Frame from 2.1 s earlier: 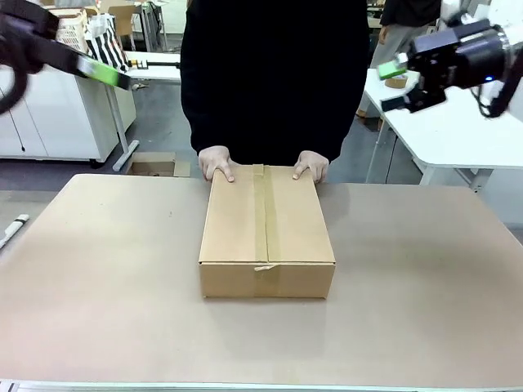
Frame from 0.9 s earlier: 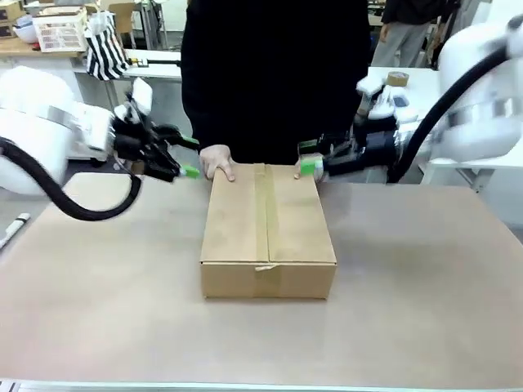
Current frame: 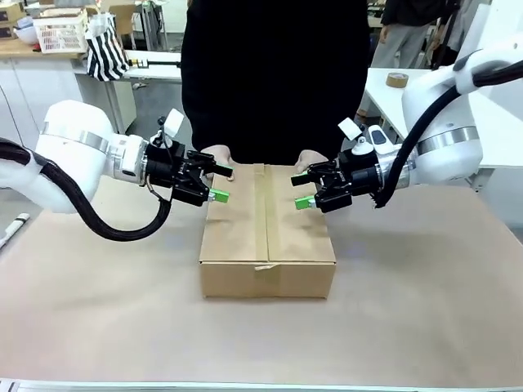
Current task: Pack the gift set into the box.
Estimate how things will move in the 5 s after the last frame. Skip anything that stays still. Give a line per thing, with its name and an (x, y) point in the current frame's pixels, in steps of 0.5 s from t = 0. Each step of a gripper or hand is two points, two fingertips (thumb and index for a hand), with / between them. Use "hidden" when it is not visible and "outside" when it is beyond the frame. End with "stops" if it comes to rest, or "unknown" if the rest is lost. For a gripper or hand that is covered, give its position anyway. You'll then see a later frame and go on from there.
brown packing tape roll: (397, 81) (397, 81) (397, 81) (397, 81) (397, 81) (397, 81) (397, 81) (397, 81) (380, 85) (353, 93) (326, 106)
hand on the left: (231, 179)/(210, 178) (231, 180)/(210, 178) (230, 180)/(209, 179) (230, 180)/(209, 179) (230, 180)/(209, 178) (259, 158)/(251, 163) outside (391, 60)/(390, 66) (368, 82)/(366, 89) (329, 119)/(326, 127) (305, 133)/(304, 143)
hand on the right: (296, 176)/(316, 180) (296, 178)/(316, 181) (295, 178)/(315, 181) (295, 178)/(315, 181) (295, 178)/(315, 181) (305, 167)/(316, 173) outside (324, 154)/(328, 159) (327, 134)/(334, 142) (333, 100)/(344, 114) (321, 92)/(334, 109)
robot's left gripper: (227, 197)/(231, 171) (225, 221)/(234, 197) (225, 230)/(234, 205) (227, 228)/(236, 199) stops
robot's right gripper: (291, 183)/(294, 203) (293, 205)/(300, 232) stops

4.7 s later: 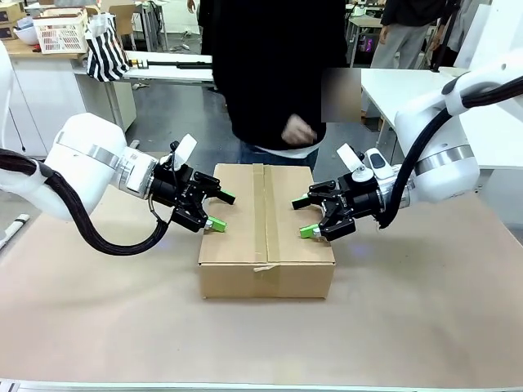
brown packing tape roll: (342, 96) (316, 112) (290, 128) (272, 145) (264, 161) (267, 168) (267, 168) (268, 165) (267, 150) (264, 135) (262, 142)
hand on the left: (314, 134)/(311, 142) (300, 132)/(299, 143) (286, 130)/(287, 144) (276, 165)/(279, 179) (270, 254)/(276, 264) (276, 281)/(273, 291) (276, 285)/(269, 297) (276, 220)/(274, 246) (271, 144)/(274, 172) (263, 132)/(269, 154) (263, 143)/(269, 159)
hand on the right: (335, 87)/(347, 102) (311, 96)/(326, 114) (288, 105)/(304, 127) (270, 122)/(287, 143) (262, 150)/(278, 167) (266, 161)/(281, 174) (266, 161)/(281, 175) (268, 153)/(281, 171) (268, 133)/(279, 152) (263, 127)/(275, 139) (261, 139)/(272, 148)

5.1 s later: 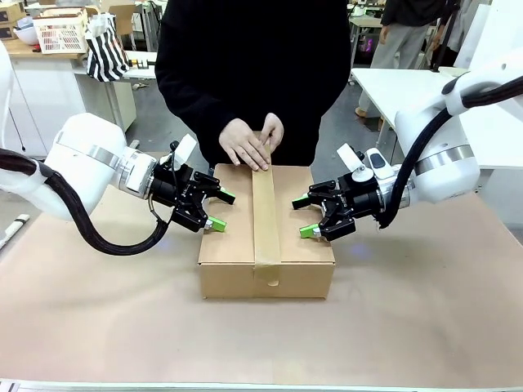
brown packing tape roll: (261, 146) (262, 157) (283, 156) (300, 155) hidden hidden hidden (322, 173) (327, 177) stops
hand on the left: (264, 147)/(270, 163) (266, 160)/(271, 173) (267, 161)/(271, 174) (268, 162)/(271, 175) outside outside outside outside outside outside outside
hand on the right: (261, 143)/(271, 151) (262, 155)/(272, 163) (280, 148)/(293, 157) (297, 144)/(311, 154) (306, 149)/(315, 160) (314, 155)/(320, 166) (317, 161)/(321, 172) (321, 170)/(324, 180) (330, 174)/(335, 181) (332, 176)/(338, 181) (334, 178)/(341, 182)
robot's left gripper: (227, 228)/(235, 200) (226, 228)/(235, 200) (227, 228)/(235, 200) (227, 229)/(235, 200) (227, 229)/(235, 200) (227, 228)/(235, 200) (227, 228)/(236, 200) (227, 228)/(236, 200) (228, 192)/(238, 181) (191, 141)/(200, 161) (133, 135)/(148, 168)
robot's right gripper: (293, 207)/(300, 233) (293, 207)/(300, 233) (293, 207)/(300, 233) (293, 207)/(300, 233) (293, 207)/(300, 233) (293, 207)/(300, 233) (293, 207)/(300, 233) (293, 207)/(300, 233) (307, 197)/(310, 209) (370, 177)/(378, 163) (440, 171)/(452, 151)

